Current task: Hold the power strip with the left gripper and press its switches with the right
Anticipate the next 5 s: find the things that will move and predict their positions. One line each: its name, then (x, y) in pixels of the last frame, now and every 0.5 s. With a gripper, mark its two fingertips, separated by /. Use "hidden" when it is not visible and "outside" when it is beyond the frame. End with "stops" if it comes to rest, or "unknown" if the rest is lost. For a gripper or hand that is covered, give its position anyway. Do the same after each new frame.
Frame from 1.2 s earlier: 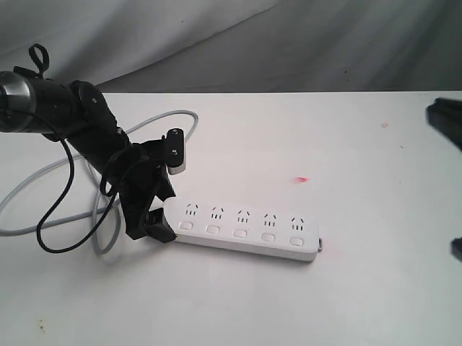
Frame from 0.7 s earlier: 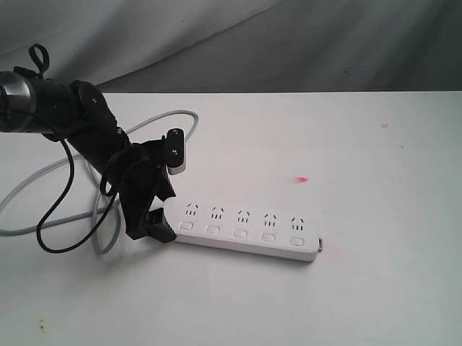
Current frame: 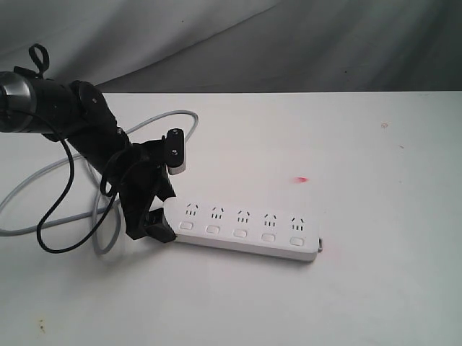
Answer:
left gripper: (172, 238)/(174, 200) (172, 238)/(174, 200) (172, 238)/(174, 200) (172, 238)/(174, 200) (174, 238)/(175, 199) (171, 234)/(169, 199) (139, 193)/(148, 169) (104, 132)/(134, 111) (100, 114)/(133, 92) outside outside

